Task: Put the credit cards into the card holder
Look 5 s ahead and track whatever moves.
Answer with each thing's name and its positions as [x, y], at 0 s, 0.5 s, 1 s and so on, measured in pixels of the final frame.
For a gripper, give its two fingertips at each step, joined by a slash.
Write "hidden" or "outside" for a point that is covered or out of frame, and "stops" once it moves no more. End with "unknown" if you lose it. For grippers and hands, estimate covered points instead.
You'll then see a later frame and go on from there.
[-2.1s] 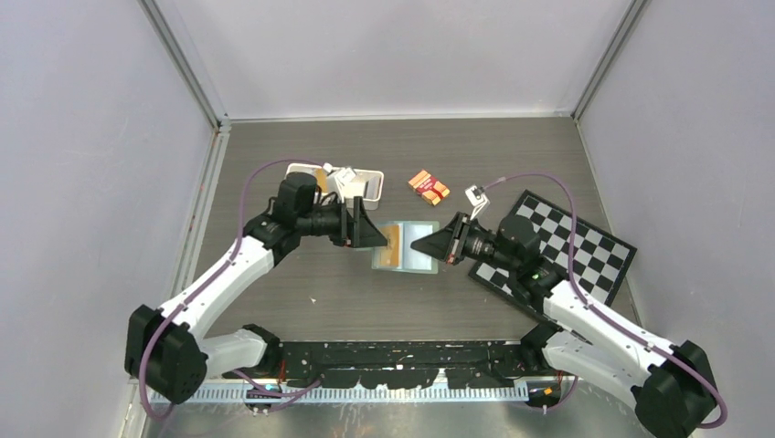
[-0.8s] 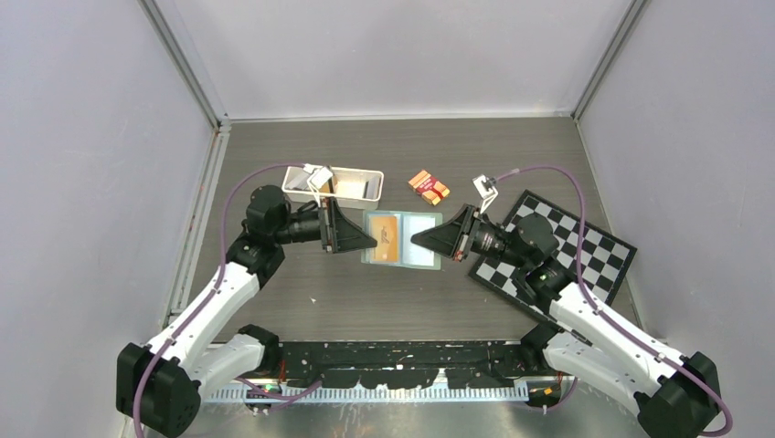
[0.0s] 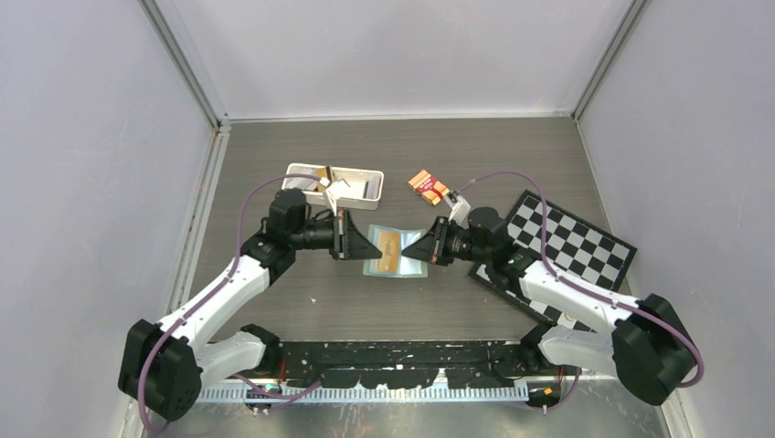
light green card holder with clear sleeves: [396, 252] [395, 268] [399, 275] [400, 273] [400, 274] [399, 276] [394, 278] stops
robot's left gripper: [380, 253]/[381, 253] [384, 267]/[386, 268] [388, 272]/[393, 272] [389, 273]/[391, 273] [390, 273]/[393, 273] [391, 275]/[392, 275] [374, 279]/[375, 279] [368, 282]/[370, 282] stops
robot's right gripper: [405, 252]/[405, 252] [403, 270]/[404, 270] [401, 275]/[402, 275] [403, 275]/[403, 276] [403, 275]/[403, 276] [403, 277]/[403, 277] [411, 277]/[412, 277] [431, 270]/[440, 272] [415, 270]/[419, 271] [410, 279]/[414, 280] [411, 280]/[416, 281]

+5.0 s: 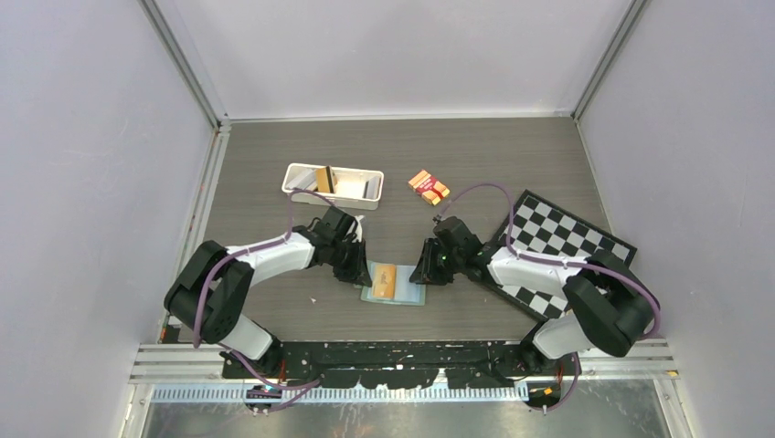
robot's left gripper: [368, 283]/[370, 283] [369, 284]/[371, 284] [370, 284]/[371, 284] [370, 283]/[372, 283] [370, 284]/[372, 284] [370, 284]/[372, 284] [368, 283]/[372, 283] [357, 280]/[364, 280] [360, 282]/[365, 282] [346, 282]/[361, 281] [321, 275]/[341, 270]
robot's right gripper: [411, 279]/[416, 281] [398, 280]/[401, 281] [380, 281]/[384, 282] [391, 272]/[406, 272] [400, 290]/[419, 288] [405, 290]/[413, 289] [405, 286]/[405, 286] [397, 280]/[397, 280] [377, 280]/[381, 279] [366, 279]/[379, 276] [357, 268]/[373, 265]

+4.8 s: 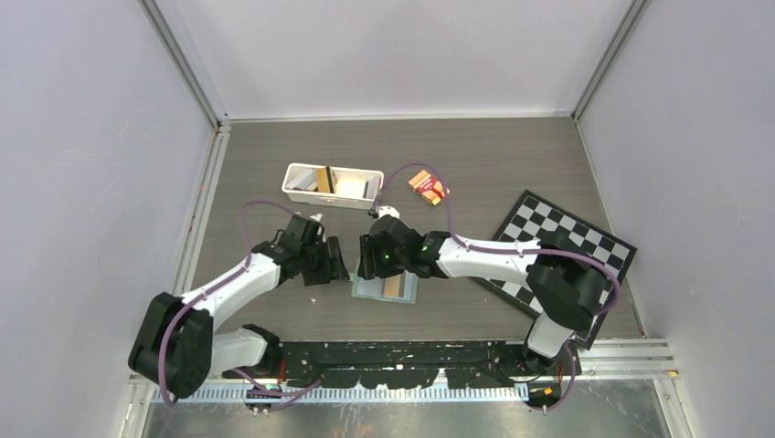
orange credit card with black stripe: [325, 180] [325, 180] [325, 180] [324, 180] [322, 176] [325, 179] [361, 220] [387, 251] [393, 268] [395, 282] [391, 279]
robot's left gripper: [330, 280]/[348, 276] [311, 234]/[337, 230] [307, 172]/[331, 169] [313, 175]/[325, 176] [319, 175]/[321, 175] [314, 167]/[315, 167] [350, 195]/[351, 195] [380, 244]/[380, 245] [371, 242]/[384, 252] [342, 268]/[365, 271] [347, 273]/[366, 274]
robot's right gripper: [360, 273]/[375, 270] [369, 257]/[387, 254] [407, 239]/[426, 236] [411, 245]/[429, 243] [408, 250]/[425, 248] [411, 246]/[429, 244] [412, 243]/[431, 237] [398, 254]/[408, 248] [394, 256]/[394, 256] [402, 285]/[402, 285] [395, 281]/[395, 281]

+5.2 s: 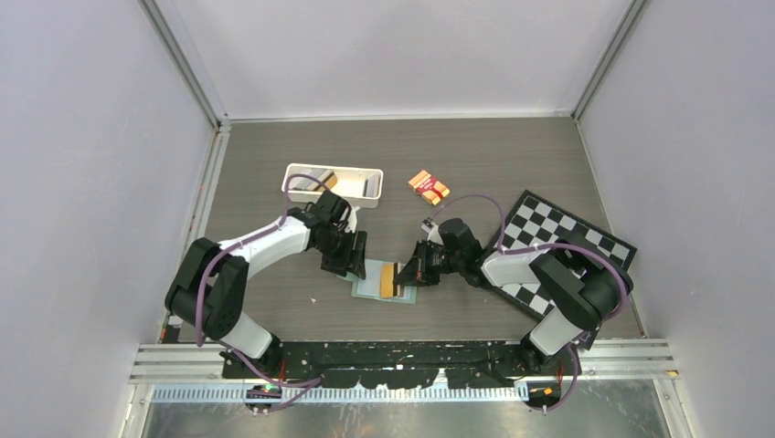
orange credit card with black stripe: [390, 279] [389, 281] [387, 281] [387, 280] [386, 279] [386, 278] [384, 279] [381, 279] [376, 279] stops
robot's right gripper: [395, 282]/[395, 282] [394, 283]/[394, 283] [393, 284]/[393, 284] [392, 282]/[392, 282] [390, 280]/[390, 280] [392, 276]/[396, 278] [392, 276]/[398, 278] [385, 278]/[390, 280] [382, 277]/[386, 278] [378, 274]/[382, 275] [399, 272]/[407, 273]

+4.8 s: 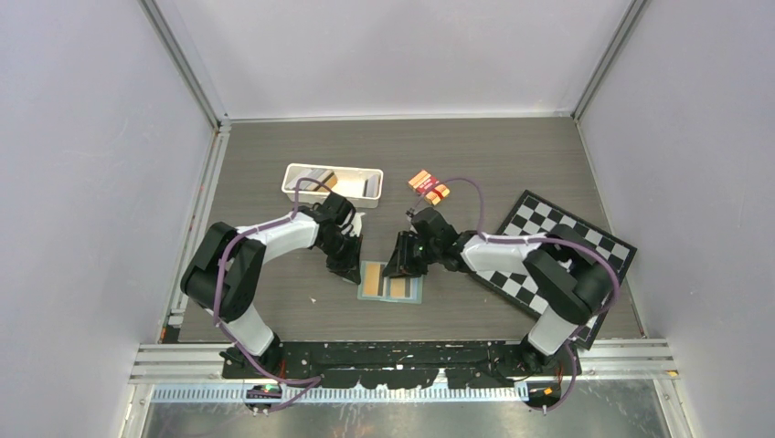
robot's right gripper: [384, 274]/[390, 275] [408, 281]/[416, 282] [408, 282]/[416, 283] [403, 281]/[409, 282] [403, 280]/[406, 280] [401, 275]/[404, 275] [378, 274]/[385, 275] [381, 268]/[395, 269] [402, 280]/[416, 281] [399, 280]/[411, 281] [393, 277]/[400, 278]

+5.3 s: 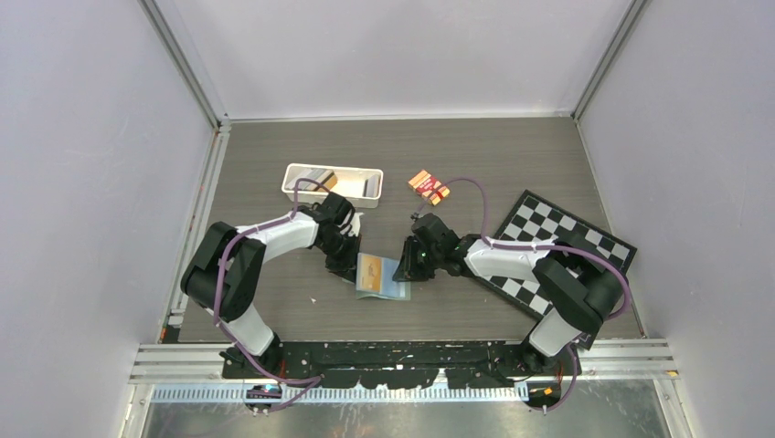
robot's left gripper: [358, 281]/[359, 281] [358, 281]/[358, 281] [357, 280]/[358, 280] [347, 272]/[354, 273] [313, 226]/[337, 226] [298, 172]/[324, 175] [298, 167]/[325, 176] [301, 173]/[327, 186] [298, 172]/[323, 185] [302, 174]/[319, 183] [302, 172]/[316, 180]
robot's right gripper: [394, 278]/[398, 278] [390, 278]/[392, 278] [383, 278]/[386, 279] [364, 266]/[371, 267] [389, 233]/[402, 232] [407, 241]/[421, 240] stops

